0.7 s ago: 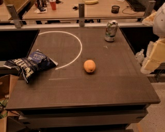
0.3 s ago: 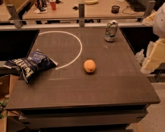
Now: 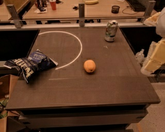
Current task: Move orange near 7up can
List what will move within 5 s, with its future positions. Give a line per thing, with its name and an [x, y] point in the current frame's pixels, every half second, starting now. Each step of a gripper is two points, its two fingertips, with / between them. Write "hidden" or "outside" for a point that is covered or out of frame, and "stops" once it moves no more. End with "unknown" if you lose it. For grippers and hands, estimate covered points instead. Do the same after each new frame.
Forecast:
robot gripper: [143, 71]/[144, 23] [141, 82]/[147, 31] [138, 93]/[146, 42] [134, 100]/[144, 53] [127, 102]/[141, 59] [121, 100]/[139, 59] [112, 95]/[134, 60] [100, 90]/[128, 60] [92, 86]/[121, 60] [85, 84]/[113, 58] [82, 82]/[108, 56]

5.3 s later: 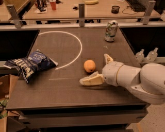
orange: [90, 66] [90, 66] [92, 65] [95, 63] [104, 60] [115, 56] [115, 54] [116, 46] [116, 44] [114, 44] [112, 43]
robot gripper: [80, 81]/[105, 55] [81, 75]/[103, 54] [84, 71]/[101, 54] [88, 67]/[99, 56] [97, 63]/[108, 54] [108, 60]/[119, 51] [108, 57]/[119, 48] [108, 49]/[120, 41] [109, 46]/[121, 40] [107, 46]/[119, 40] [105, 46]/[117, 40]

